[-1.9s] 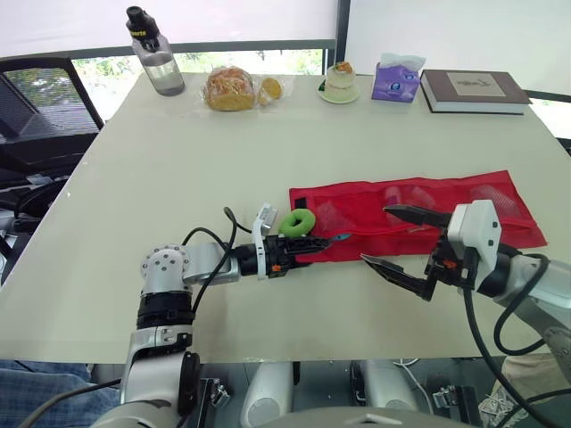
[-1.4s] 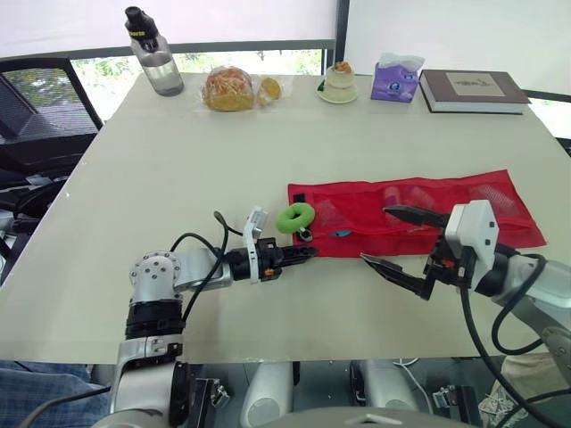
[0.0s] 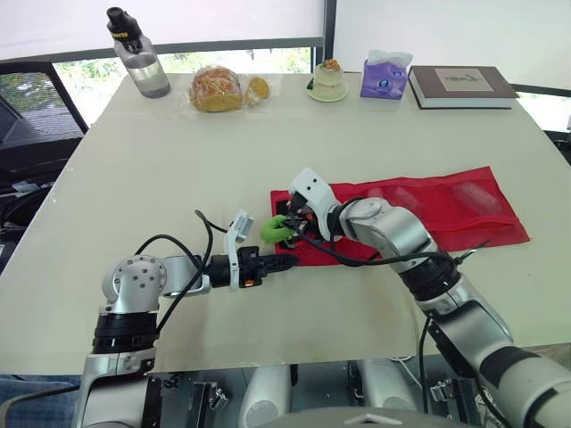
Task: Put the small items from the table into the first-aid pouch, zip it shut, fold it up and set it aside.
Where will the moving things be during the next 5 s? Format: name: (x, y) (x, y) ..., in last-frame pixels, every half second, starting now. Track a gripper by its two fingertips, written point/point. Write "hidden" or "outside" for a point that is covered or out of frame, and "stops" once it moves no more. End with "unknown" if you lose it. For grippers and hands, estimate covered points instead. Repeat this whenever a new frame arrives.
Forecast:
red first-aid pouch: (398, 218) (381, 217) (364, 216) (348, 215) (336, 216) (324, 217) (320, 215) stops
left gripper: (299, 259)/(296, 259) (282, 258)/(279, 257) (265, 257)/(262, 256) (248, 255)/(245, 254) (230, 250)/(227, 249) (212, 245)/(210, 244) (228, 242)/(222, 224) (251, 238)/(243, 200) (276, 226)/(265, 180) (288, 221)/(277, 173) (296, 218)/(286, 169)
right gripper: (284, 234)/(285, 226) (329, 226)/(330, 219) (375, 219)/(375, 213) (417, 214)/(417, 209) (444, 217)/(447, 216) (471, 220)/(477, 222) (450, 237)/(469, 241) (422, 249)/(451, 255) (417, 230)/(426, 238) (423, 218)/(428, 228) (432, 208)/(436, 220)

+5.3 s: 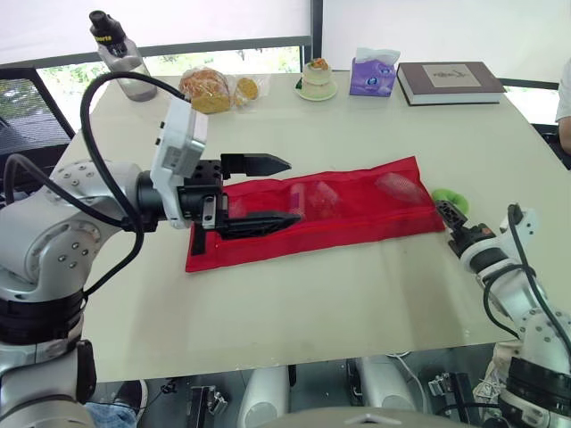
red first-aid pouch: (316, 216) (311, 216) (304, 214) (305, 214) (320, 220) (325, 223) (322, 223) (324, 223) stops
left gripper: (302, 217)/(292, 167) (305, 215)/(294, 166) (305, 213)/(294, 166) (304, 208)/(292, 161) (303, 197)/(290, 151) (297, 197)/(282, 154) (282, 209)/(267, 170) (257, 227)/(234, 200) (243, 236)/(219, 229) (248, 239)/(232, 242) (256, 245)/(250, 250)
right gripper: (437, 202)/(442, 215) (422, 205)/(429, 216) (415, 211)/(420, 219) (410, 215)/(414, 219) (395, 212)/(399, 211) (371, 224)/(375, 217) (347, 256)/(352, 229) (359, 249)/(369, 205) (361, 224)/(373, 175) (353, 213)/(368, 163) (349, 209)/(367, 161)

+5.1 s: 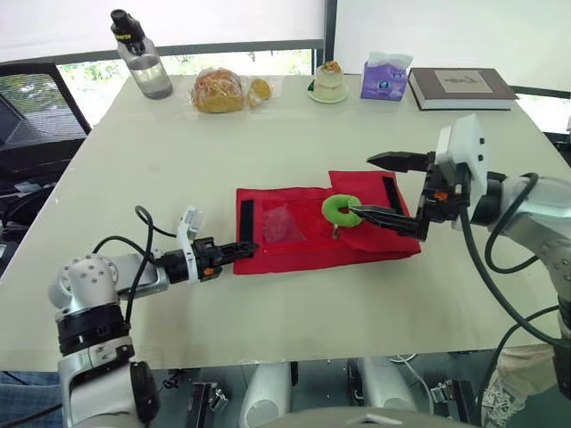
red first-aid pouch: (327, 224) (295, 217) (294, 207) (312, 202) (325, 203) (332, 206) (337, 210) (339, 212) (344, 214) (349, 215) (352, 215)
left gripper: (258, 246)/(253, 251) (229, 226)/(226, 230) (238, 201)/(235, 204) (284, 191)/(280, 193) (311, 194)/(308, 196) (329, 205)/(326, 206) (355, 211)/(348, 203) (373, 200)/(364, 191) (386, 198)/(374, 187) (391, 211)/(381, 201) (389, 230)/(386, 226)
right gripper: (348, 208)/(367, 160) (334, 206)/(343, 180) (327, 207)/(329, 200) (323, 208)/(324, 205) (331, 200)/(333, 197) (393, 205)/(397, 198) (432, 222)/(446, 199) (433, 231)/(452, 200) (432, 236)/(450, 206) (431, 239)/(449, 207) (431, 241)/(449, 210)

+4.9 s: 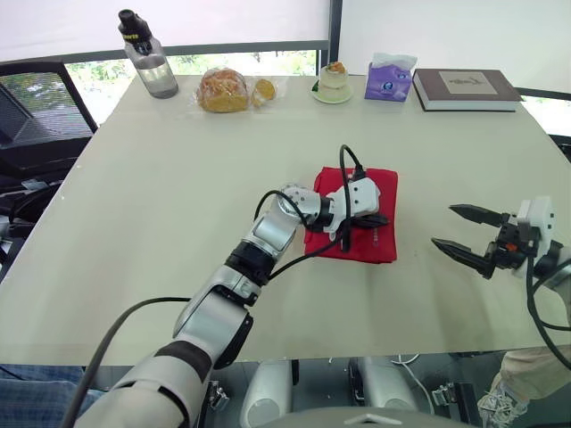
red first-aid pouch: (352, 215) (352, 214) (350, 214) (345, 213) (341, 213) (343, 213) (344, 214) (355, 193) (398, 156) (458, 142) (457, 144)
left gripper: (389, 222)/(386, 218) (395, 250)/(392, 246) (393, 219)/(390, 215) (367, 170)/(365, 167) (312, 157)/(309, 155) (269, 185)/(264, 167) (255, 220)/(248, 178) (253, 208)/(245, 160) (264, 180)/(251, 134) (283, 148)/(260, 108) (269, 173)/(244, 142)
right gripper: (431, 239)/(449, 207) (434, 241)/(453, 210) (438, 241)/(457, 210) (439, 241)/(459, 211) (435, 233)/(455, 204) (418, 216)/(436, 195) (385, 220)/(397, 214) (369, 218)/(375, 221) (399, 171)/(402, 175) (451, 142)/(452, 147) (422, 177)/(426, 182)

